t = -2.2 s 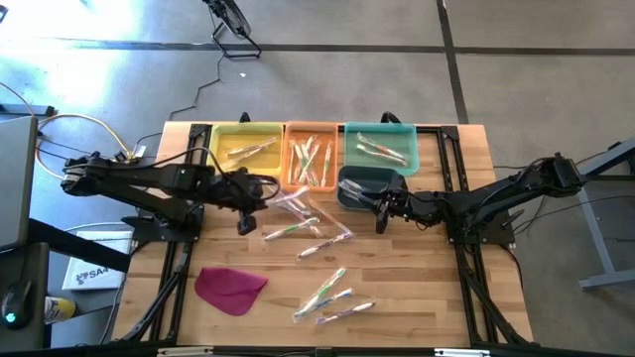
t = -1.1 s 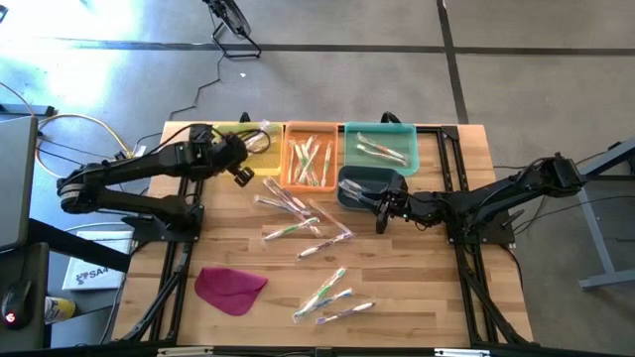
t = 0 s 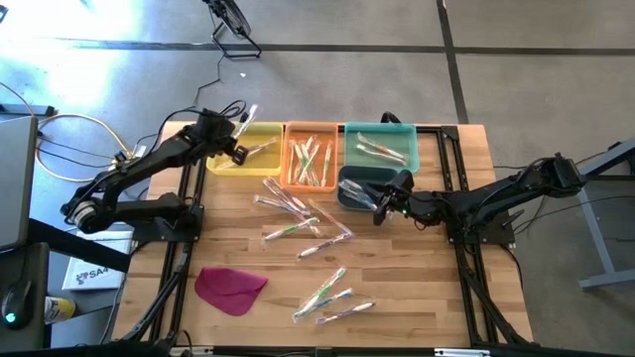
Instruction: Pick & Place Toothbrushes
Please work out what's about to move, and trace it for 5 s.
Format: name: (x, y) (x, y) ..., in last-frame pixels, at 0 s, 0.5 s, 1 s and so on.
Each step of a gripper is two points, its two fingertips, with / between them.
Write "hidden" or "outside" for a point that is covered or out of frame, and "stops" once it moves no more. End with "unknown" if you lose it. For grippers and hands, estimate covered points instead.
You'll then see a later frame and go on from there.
wrapped purple and white toothbrush: (239, 131) (245, 141) (248, 148) stops
robot's left gripper: (235, 140)/(236, 141) (240, 149)/(241, 149) (243, 157)/(244, 157) (242, 156)/(246, 159) (247, 146)/(253, 150) (265, 156)/(268, 161) (280, 191)/(280, 194) (281, 211)/(281, 213) (279, 218)/(280, 220) (282, 215)/(283, 217) (274, 216)/(275, 218)

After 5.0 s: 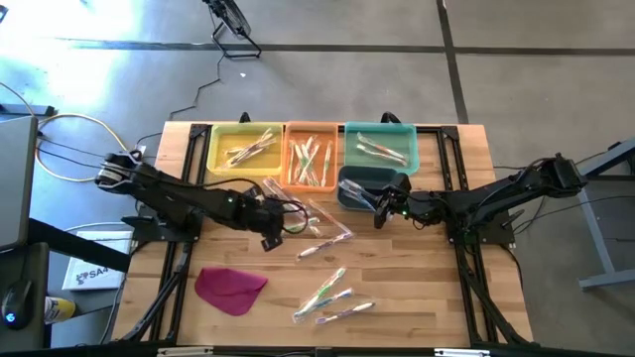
wrapped green and white toothbrush: (291, 228) (291, 228) (291, 228) (291, 228) (291, 228) (292, 226) (295, 225) (294, 225) (289, 221) (284, 217) (279, 213)
robot's left gripper: (274, 216)/(275, 218) (277, 223)/(278, 226) (275, 223)/(278, 232) (275, 232)/(278, 241) (279, 230)/(281, 239) (282, 231)/(284, 240) (282, 235)/(283, 239) (280, 239)/(281, 240) (276, 230)/(276, 231) (279, 227)/(279, 228) (263, 223)/(263, 225)

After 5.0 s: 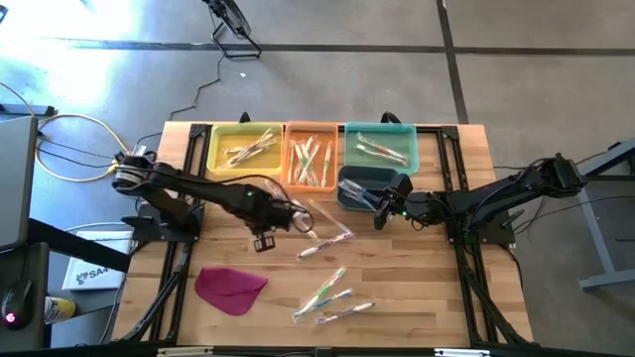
wrapped green and white toothbrush: (279, 213) (279, 215) (297, 185) (305, 151) (312, 137) (315, 148) (316, 154) (317, 158) (320, 163) stops
robot's left gripper: (263, 223)/(263, 225) (267, 224)/(267, 225) (285, 193)/(286, 195) (298, 153)/(298, 154) (308, 149)/(309, 149) (312, 162)/(313, 163) (313, 166)/(314, 166) (312, 165)/(316, 167) (319, 158)/(322, 160) (311, 167)/(311, 167) (299, 194)/(299, 195)

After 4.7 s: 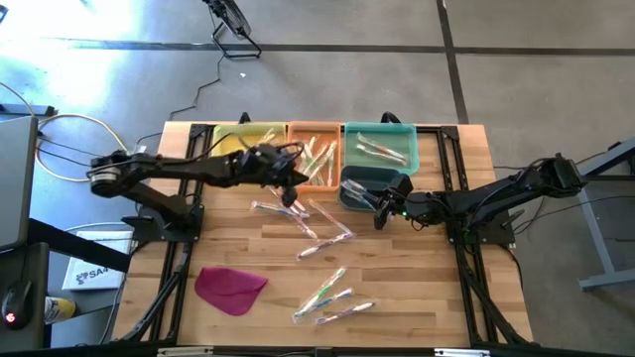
robot's left gripper: (308, 178)/(308, 178) (295, 204)/(295, 204) (278, 206)/(278, 206) (270, 206)/(270, 206) stops
robot's right gripper: (363, 195)/(366, 190) (363, 196)/(366, 192) (363, 196)/(366, 192) (363, 196)/(366, 192) (360, 200)/(361, 196) (356, 204)/(356, 204) (337, 215)/(337, 215) (328, 220)/(328, 220) (329, 220)/(329, 220) (326, 227)/(326, 227) (329, 230)/(329, 228)

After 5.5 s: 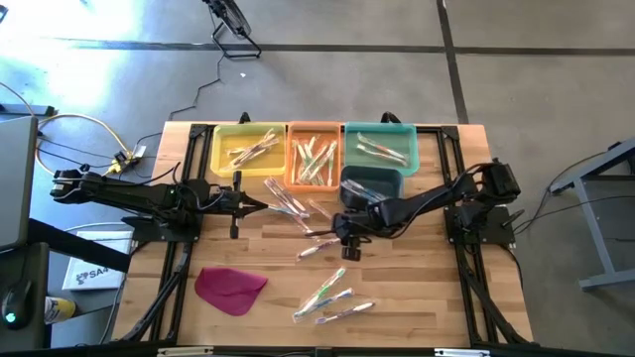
wrapped purple and white toothbrush: (324, 245) (324, 245) (325, 245) (325, 243) (324, 240) (319, 239) (313, 226) (306, 212) (301, 201) stops
robot's left gripper: (268, 206)/(268, 207) (268, 206)/(268, 206) (268, 206)/(268, 206) (268, 206)/(268, 206) (268, 206)/(268, 206) (269, 204)/(269, 204) (269, 203)/(269, 203) (278, 202)/(276, 212) (286, 199)/(284, 210) (299, 200)/(297, 212) (299, 198)/(298, 211)
robot's right gripper: (338, 236)/(339, 227) (337, 241)/(338, 232) (338, 245)/(338, 237) (338, 246)/(338, 245) (340, 248)/(340, 247) (336, 242)/(336, 242) (330, 219)/(330, 219) (321, 206)/(321, 205) stops

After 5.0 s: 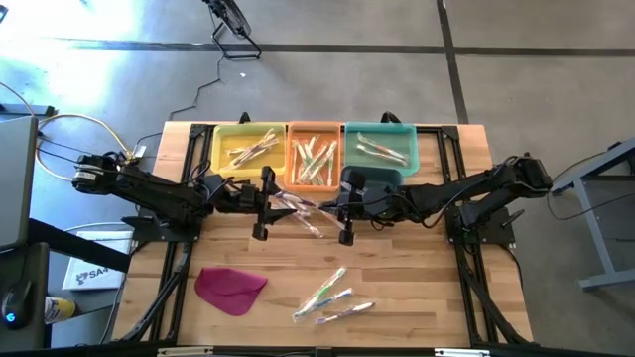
wrapped purple and white toothbrush: (301, 201) (301, 203) (302, 204) (303, 205) (303, 206) (302, 206) (299, 208) (296, 206) (276, 177) (257, 160) (240, 148)
robot's left gripper: (299, 198)/(298, 211) (300, 198)/(298, 211) (311, 201)/(310, 213) (312, 204)/(311, 216) (311, 207)/(310, 211) (311, 208)/(310, 211) (311, 210)/(310, 213) (310, 209)/(310, 212) (286, 172)/(287, 175) (259, 146)/(261, 148) (250, 132)/(252, 134)
robot's right gripper: (320, 206)/(320, 206) (320, 208)/(320, 208) (321, 208)/(321, 208) (321, 208)/(321, 208) (321, 209)/(321, 209) (320, 210)/(320, 208) (320, 206)/(323, 191) (346, 207)/(350, 189) (346, 220)/(350, 206) (329, 233)/(332, 221) (323, 237)/(325, 227)

